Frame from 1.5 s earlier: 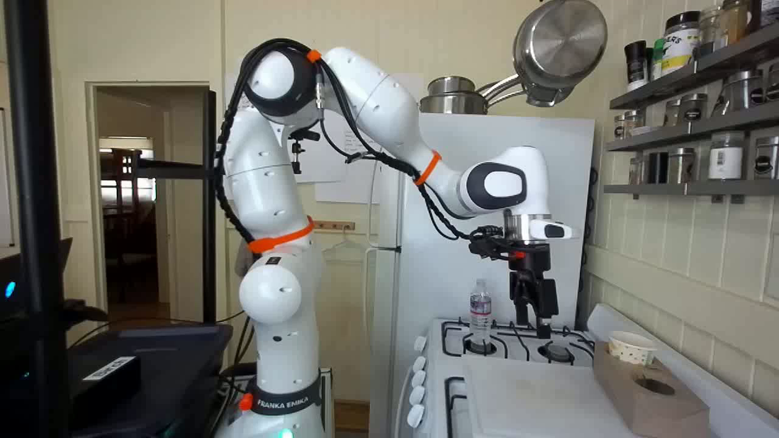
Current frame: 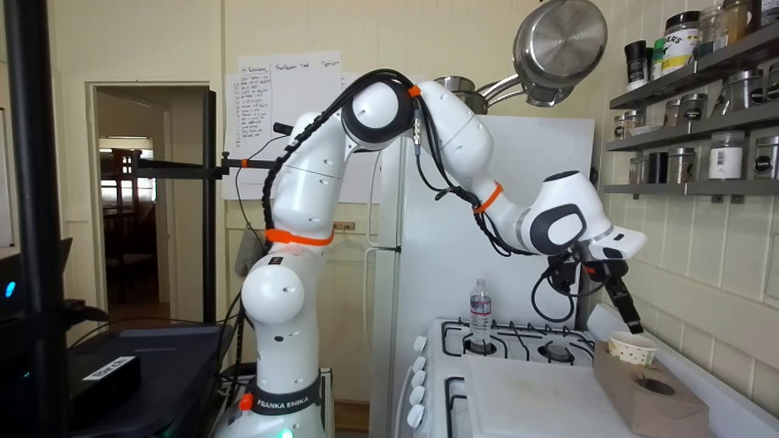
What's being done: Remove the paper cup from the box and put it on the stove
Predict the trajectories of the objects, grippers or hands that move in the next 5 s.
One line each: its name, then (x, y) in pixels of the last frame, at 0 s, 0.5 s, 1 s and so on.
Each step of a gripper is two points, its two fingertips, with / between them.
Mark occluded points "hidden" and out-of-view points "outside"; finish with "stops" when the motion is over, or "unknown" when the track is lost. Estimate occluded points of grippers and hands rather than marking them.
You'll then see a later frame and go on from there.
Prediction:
dotted paper cup: (629, 366) (629, 367) (631, 363) (621, 352) (600, 330) (578, 312) (557, 306) (547, 309) (550, 302) (558, 309) (560, 317)
brown cardboard box: (648, 389) (648, 389) (645, 386) (634, 378) (620, 374) (612, 373) stops
gripper: (637, 331)/(624, 308) (644, 352)/(637, 328) (645, 358)/(644, 350) (636, 343)/(635, 342) (603, 327)/(603, 326) (596, 299)/(596, 298) (571, 293)/(571, 292) (555, 300)/(555, 300) (560, 292)/(559, 292) (567, 297)/(567, 296) (573, 312)/(573, 312)

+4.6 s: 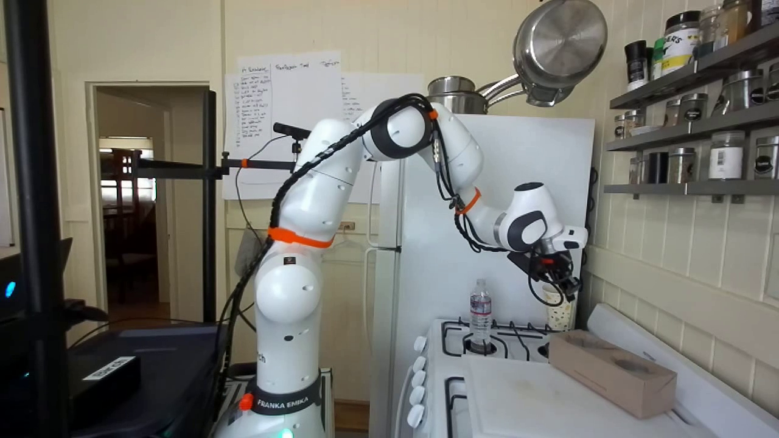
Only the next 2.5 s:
dotted paper cup: (560, 311) (560, 318) (561, 324) stops
gripper: (570, 300)/(570, 300) (571, 314)/(571, 313) (572, 315)/(572, 314) (574, 321)/(574, 321) (571, 326)/(570, 325) (566, 317)/(555, 310)

